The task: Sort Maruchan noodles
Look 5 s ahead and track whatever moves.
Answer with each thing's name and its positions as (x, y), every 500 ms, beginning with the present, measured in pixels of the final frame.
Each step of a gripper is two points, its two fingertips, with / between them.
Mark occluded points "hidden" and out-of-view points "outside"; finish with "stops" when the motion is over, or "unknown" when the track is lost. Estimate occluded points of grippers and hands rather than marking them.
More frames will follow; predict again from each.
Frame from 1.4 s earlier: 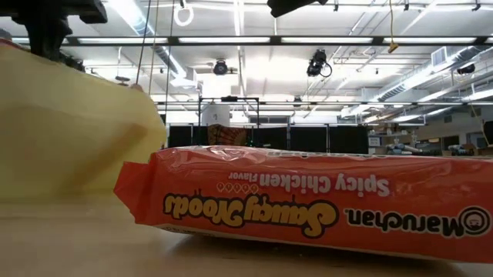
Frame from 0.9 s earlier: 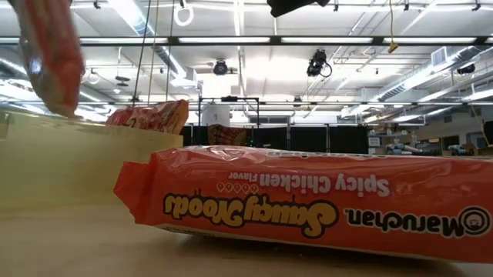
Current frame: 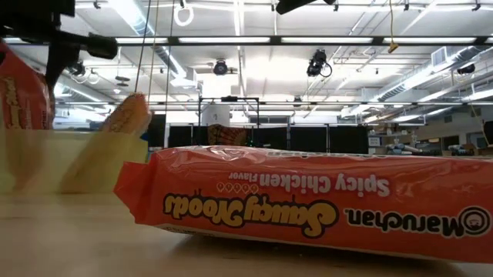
translucent yellow plastic bin: (50, 162) (47, 162) (44, 162) (42, 162) (42, 162) (49, 162) (58, 162) stops
orange and red Saucy Noods packet: (106, 143) (101, 143) (96, 144) (92, 144) (92, 144) (101, 143) (112, 144) (116, 144) stops
red Saucy Noods packet: (22, 117) (19, 123) (17, 129) (16, 132) (17, 130) (40, 124) (72, 127) (85, 132) stops
red Saucy Noods packet: (316, 202) (316, 202) (316, 202) (316, 202) (316, 202) (316, 202) (316, 202) (316, 202) (317, 202) (324, 202) (330, 202)
robot's left gripper: (41, 106)/(10, 103) (33, 107)/(7, 102) (13, 124)/outside (33, 121)/outside (12, 111)/outside (39, 96)/(26, 94) (92, 100)/(72, 100) (126, 89)/(92, 94) outside (210, 107)/(152, 154) (240, 139)/(185, 188)
robot's right gripper: outside/(280, 12) outside/(283, 12) outside/(283, 12) (273, 15)/(276, 24) (274, 13)/(277, 24) (275, 8)/(279, 20) (273, 21)/(276, 33) (272, 32)/(274, 43) (285, 7)/(283, 22) (447, 50)/(420, 73) outside/(463, 107)

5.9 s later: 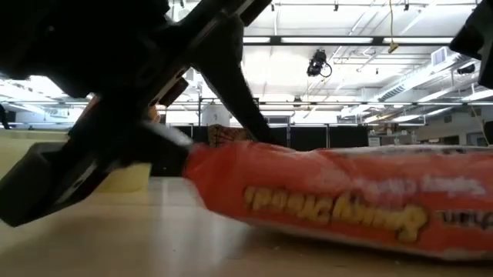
orange and red Saucy Noods packet: (116, 144) (116, 144) (116, 144) (116, 144) (123, 144) (128, 144) (129, 144) (129, 145) (119, 144) (106, 144) (106, 144)
red Saucy Noods packet: (86, 134) (86, 134) (86, 134) (86, 134) (91, 136) (95, 137) (97, 137) (98, 137) (86, 139) (71, 142) (71, 142)
red Saucy Noods packet: (370, 200) (259, 56) (89, 18) (17, 57) (46, 70) (46, 82) (31, 89) (18, 100) (15, 119) (14, 137) (14, 137)
robot's left gripper: (282, 171)/(254, 202) (173, 45)/(167, 50) outside outside (42, 41)/(38, 41) (26, 71)/(22, 71) outside outside outside (9, 93)/outside (75, 44)/(39, 46)
robot's right gripper: outside/(490, 90) outside/(485, 85) (433, 64)/(416, 85) (399, 74)/(389, 91) (360, 91)/(356, 102) (312, 103)/(312, 107) (285, 102)/(289, 105) (286, 99)/(291, 104) (291, 90)/(295, 98) (283, 98)/(289, 103) (327, 105)/(331, 100)

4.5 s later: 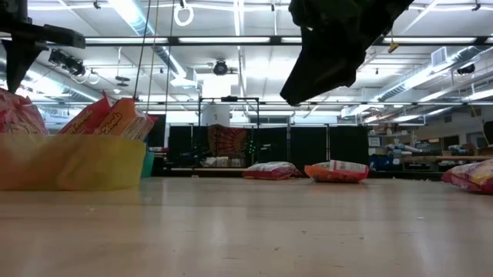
orange and red Saucy Noods packet: (337, 172) (337, 172) (334, 171) (323, 171) (302, 157) (285, 137) (300, 132) (310, 129) (312, 129) (307, 127) (260, 100)
dark red and yellow ramen packet: (271, 171) (271, 171) (271, 171) (271, 171) (265, 171) (259, 171) stops
robot's left gripper: (9, 93)/outside (75, 44)/(39, 46) (89, 9)/(62, 4) outside outside (181, 37)/(159, 39) (260, 62)/(252, 74) (290, 88)/(287, 103) (287, 96)/(285, 104) (287, 96)/(284, 105) (238, 77)/(237, 78)
robot's right gripper: (283, 98)/(289, 103) (327, 105)/(331, 100) (350, 164)/(348, 150) (356, 181)/(353, 168) (318, 162)/(318, 161) (297, 106)/(298, 106) (319, 96)/(320, 97) (321, 87)/(322, 89) (317, 87)/(319, 89) (309, 83)/(310, 87) (303, 28)/(309, 44)

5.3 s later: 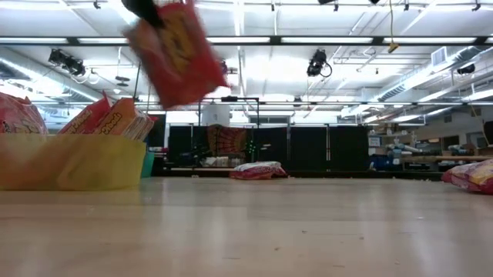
translucent yellow plastic bin: (55, 162) (55, 162) (55, 162) (87, 162) (75, 162) (65, 162) stops
orange and red Saucy Noods packet: (106, 144) (106, 144) (106, 144) (133, 145) (124, 145) (113, 144) (109, 143) stops
red Saucy Noods packet: (71, 142) (71, 142) (71, 142) (102, 143) (90, 144) (77, 141) (73, 138) stops
red Saucy Noods packet: (14, 137) (14, 137) (14, 137) (34, 141) (17, 142) (6, 142) stops
orange and red Saucy Noods packet: (176, 54) (104, 14) (50, 65) (69, 110) (53, 111) (42, 122) (43, 133) stops
dark red and yellow ramen packet: (259, 171) (259, 171) (259, 171) (259, 171) (259, 171) (259, 171) (259, 171) (259, 171) (258, 171) (255, 170) (253, 152)
robot's left gripper: (166, 33)/(165, 31) outside (47, 37)/(52, 37) (66, 89)/(71, 89) (45, 68)/(49, 69) (44, 105)/(50, 106) (72, 77)/(89, 74) (141, 16)/(146, 0) (107, 0)/outside (130, 10)/(129, 5) (149, 32)/(150, 37)
robot's right gripper: outside/(319, 3) (318, 3)/(321, 16) (409, 8)/(392, 22) outside outside outside (423, 33)/(403, 40) (262, 94)/(264, 90) (273, 162)/(271, 153) (272, 181)/(268, 173) (266, 147)/(266, 146)

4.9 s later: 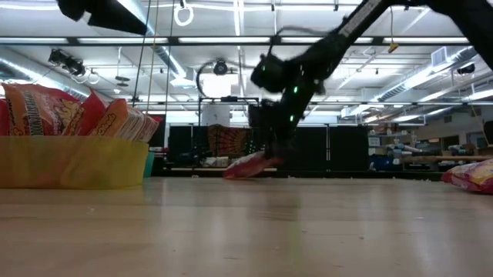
dark red and yellow ramen packet: (252, 165) (257, 104) (263, 97) (260, 91) hidden hidden hidden hidden hidden hidden hidden
robot's left gripper: (146, 28)/(148, 31) (203, 64)/(202, 76) (239, 86)/(250, 97) (254, 90)/(262, 101) (248, 83)/(251, 86) outside outside stops
robot's right gripper: (265, 159)/(265, 158) (268, 94)/(268, 94) (274, 85)/(275, 86) (267, 75)/(267, 76) (268, 69)/(270, 73) (301, 16)/(305, 23) (281, 21)/(287, 38) outside/(207, 2) outside outside outside

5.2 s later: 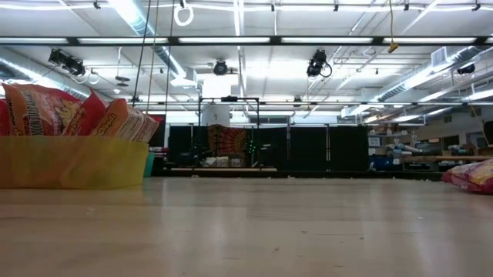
dark red and yellow ramen packet: hidden hidden hidden hidden hidden hidden hidden hidden (435, 44) (393, 35) (351, 25)
robot's left gripper: outside outside outside outside outside outside outside outside (384, 25)/(395, 46) (393, 24)/(402, 35) (347, 16)/(346, 22)
robot's right gripper: outside outside outside outside outside outside outside outside outside outside/(351, 1) outside

